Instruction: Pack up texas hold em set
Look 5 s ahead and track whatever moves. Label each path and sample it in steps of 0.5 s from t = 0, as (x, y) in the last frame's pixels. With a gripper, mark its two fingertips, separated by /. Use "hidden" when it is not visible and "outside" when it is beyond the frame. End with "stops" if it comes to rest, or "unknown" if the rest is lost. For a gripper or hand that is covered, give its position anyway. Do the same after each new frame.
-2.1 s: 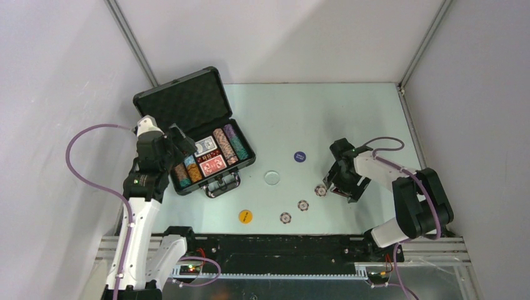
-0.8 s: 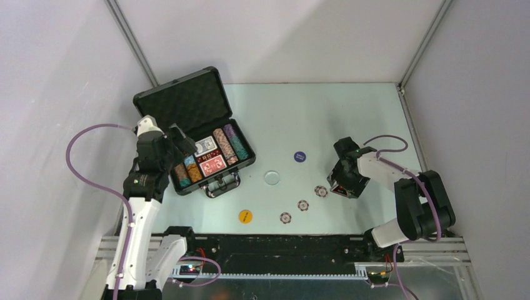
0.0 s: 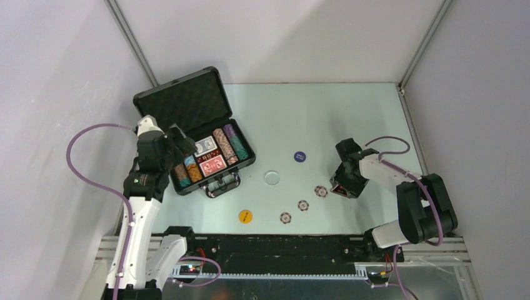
black and red triangular button: (340, 190) (342, 188) (343, 186) (341, 181) (332, 169) (324, 158) (284, 147) (244, 143) hidden hidden (205, 148)
robot's left gripper: (171, 155)/(191, 141) (171, 155)/(191, 141) (171, 155)/(191, 141) (171, 155)/(191, 141) (171, 155)/(191, 141) (170, 155)/(190, 141) (168, 155)/(188, 141) (160, 156)/(180, 141) (159, 158)/(178, 142) (152, 159)/(172, 142) (151, 159)/(171, 142)
robot's right gripper: (336, 187)/(349, 196) (336, 187)/(349, 196) (338, 184)/(351, 193) (344, 182)/(358, 190) (343, 173)/(358, 179) (321, 156)/(336, 158) (280, 146)/(295, 144) (238, 146)/(251, 140) (213, 153)/(224, 144) (205, 152)/(215, 144) (204, 154)/(219, 140)

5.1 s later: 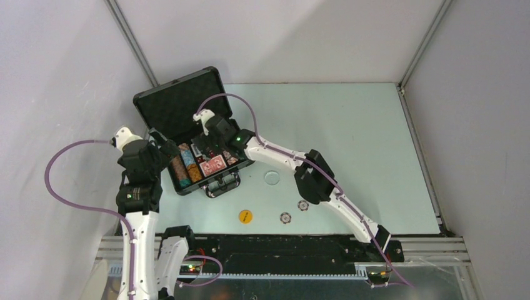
robot's left gripper: (151, 159)/(171, 142) (152, 159)/(171, 142) (153, 160)/(172, 142) (153, 160)/(172, 142) (153, 160)/(172, 142) (153, 159)/(172, 142) (154, 159)/(173, 142) (155, 159)/(174, 142) (156, 158)/(175, 142) (158, 157)/(176, 142) (176, 153)/(197, 141)
robot's right gripper: (204, 152)/(220, 139) (223, 136)/(242, 126) (269, 141)/(290, 136) (301, 145)/(323, 146) (322, 151)/(344, 156) (327, 157)/(349, 164) (328, 161)/(350, 169) (324, 167)/(345, 174) (313, 175)/(334, 181) (314, 176)/(336, 181) (308, 174)/(330, 179)

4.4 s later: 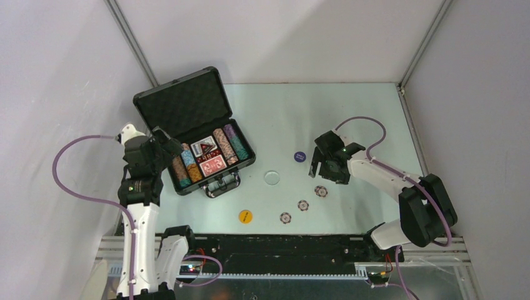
robot's left gripper: (157, 158)/(176, 142) (172, 154)/(191, 141) (208, 148)/(232, 142) (231, 147)/(255, 146) (248, 154)/(271, 156) (250, 160)/(272, 162) (253, 161)/(275, 164) (257, 166)/(278, 169) (262, 172)/(282, 176) (264, 174)/(280, 177) (267, 174)/(279, 177)
robot's right gripper: (314, 176)/(336, 181) (308, 175)/(330, 179) (324, 159)/(345, 167) (339, 164)/(358, 175) (343, 166)/(361, 177) (343, 165)/(360, 175) stops

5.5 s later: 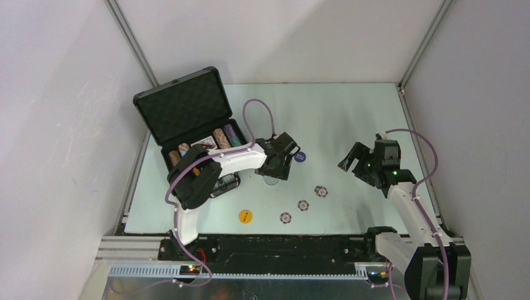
robot's left gripper: (265, 174)/(282, 178) (264, 174)/(281, 179) (264, 175)/(281, 180) (266, 177)/(278, 180) (262, 166)/(275, 170) (209, 132)/(223, 130) (200, 141)/(213, 139) (203, 163)/(215, 160) (207, 161)/(219, 158) stops

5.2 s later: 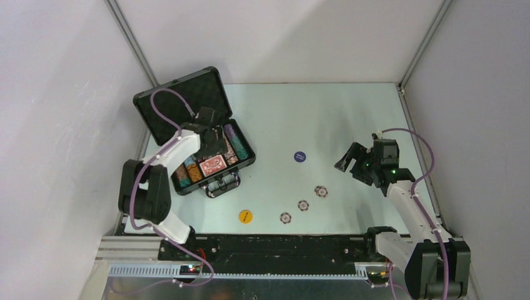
robot's left gripper: (202, 158)/(221, 153) (195, 142)/(216, 136) (186, 143)/(209, 136) (188, 144)/(210, 137) stops
robot's right gripper: (336, 165)/(352, 174) (326, 170)/(345, 177) (317, 183)/(337, 191) (313, 188)/(332, 196) (310, 186)/(329, 194) (308, 183)/(327, 192) (307, 182)/(326, 190) (309, 183)/(328, 190) (313, 188)/(329, 193) stops

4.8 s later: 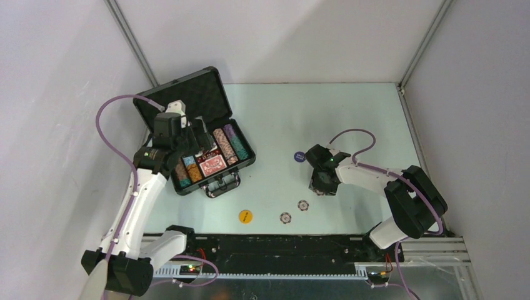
robot's right gripper: (315, 190)/(326, 193) (316, 190)/(325, 192) (320, 189)/(320, 189) (322, 190)/(322, 190) (312, 183)/(327, 186) (304, 187)/(323, 191) (306, 183)/(329, 187) (308, 184)/(329, 188) (313, 185)/(333, 190) (316, 188)/(336, 193) (309, 175)/(331, 179)

